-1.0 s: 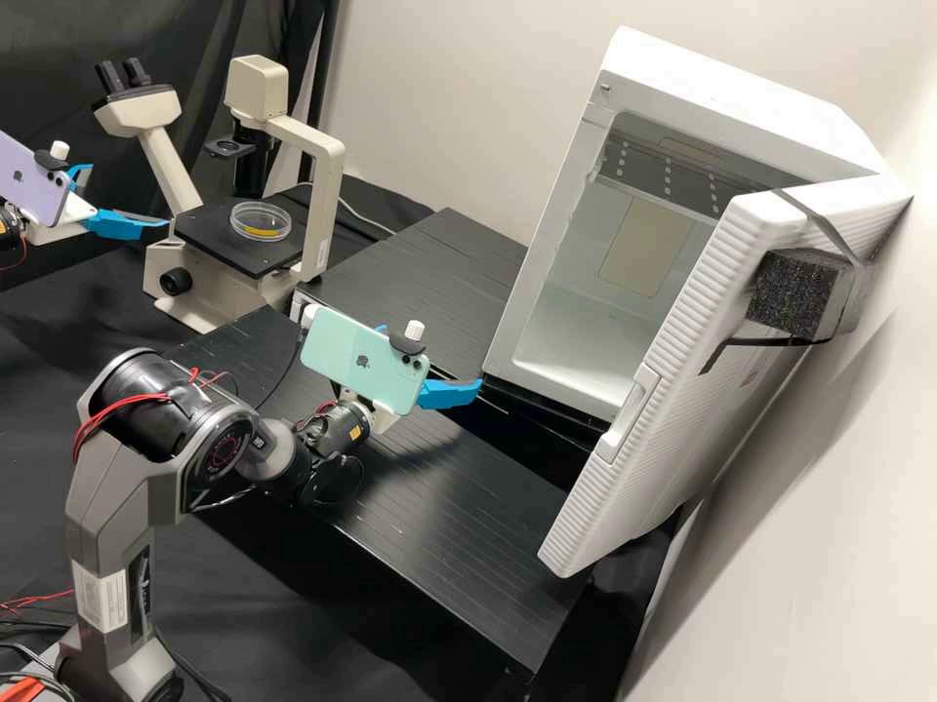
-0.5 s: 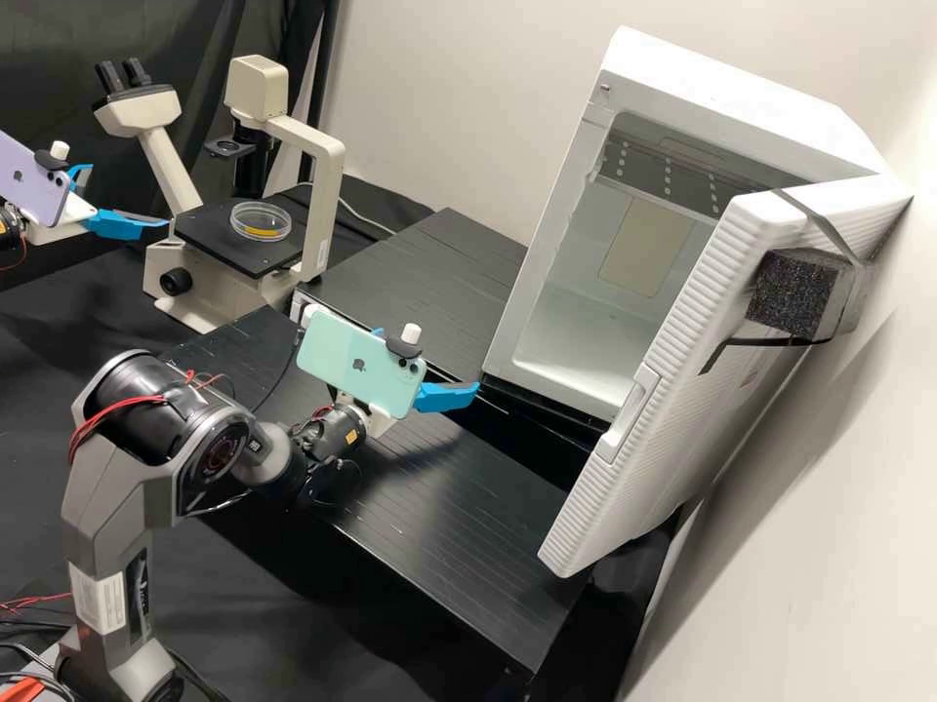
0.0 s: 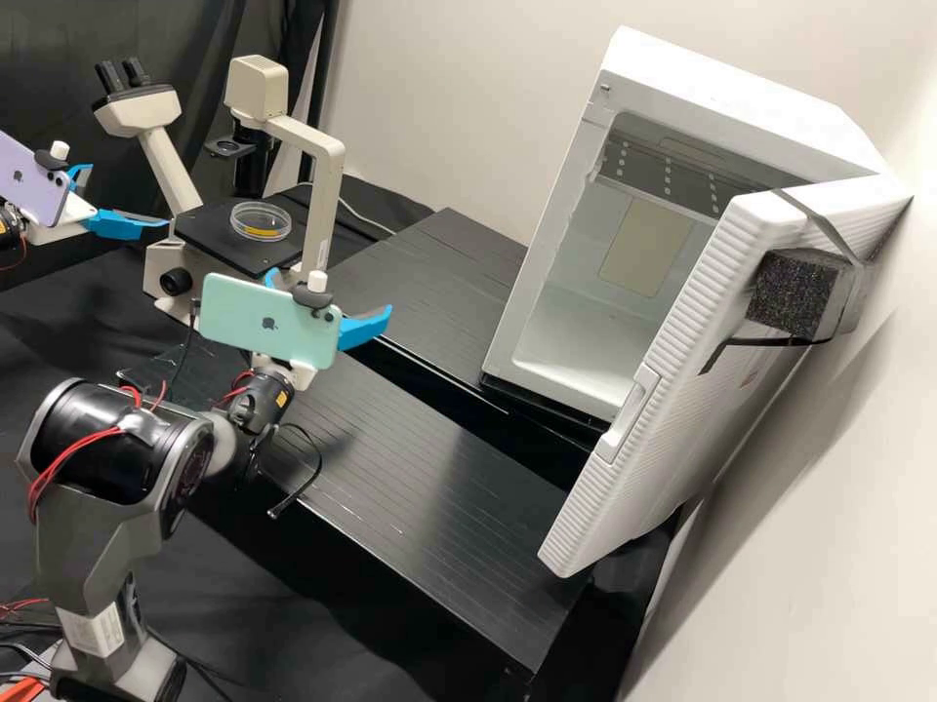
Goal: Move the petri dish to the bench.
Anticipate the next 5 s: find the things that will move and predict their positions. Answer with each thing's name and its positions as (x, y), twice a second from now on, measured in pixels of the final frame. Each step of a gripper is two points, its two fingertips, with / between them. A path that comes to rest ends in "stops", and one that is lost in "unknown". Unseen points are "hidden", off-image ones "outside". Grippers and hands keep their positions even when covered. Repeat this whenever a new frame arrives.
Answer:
robot's right gripper: (391, 310)/(256, 267) (346, 231)/(206, 202) (298, 220)/(166, 203) (305, 215)/(181, 193) (306, 218)/(188, 196) (309, 227)/(195, 204) (297, 229)/(222, 210) (298, 239)/(223, 219) stops

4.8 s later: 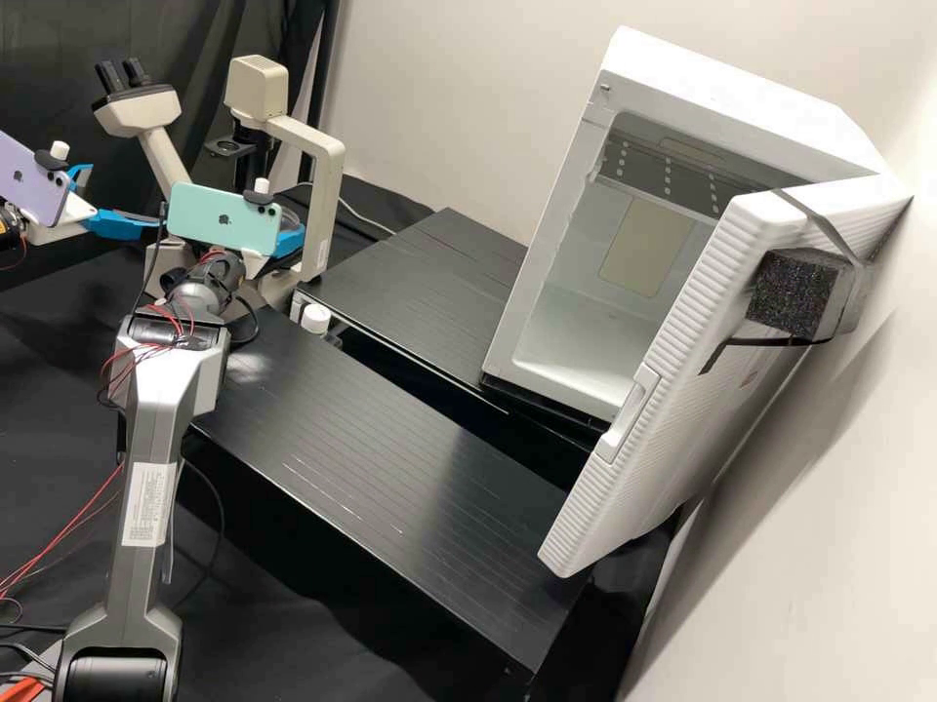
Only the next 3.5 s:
clear petri dish with yellow contents: (268, 222) (276, 223) (305, 256) (366, 337) (399, 392) (391, 404) stops
robot's right gripper: (298, 241)/(224, 220) (304, 231)/(224, 213) (346, 247)/(260, 226) (417, 356)/(338, 321) (428, 416)/(350, 375) (424, 418)/(346, 378) (437, 434)/(321, 375) (440, 438)/(327, 372)

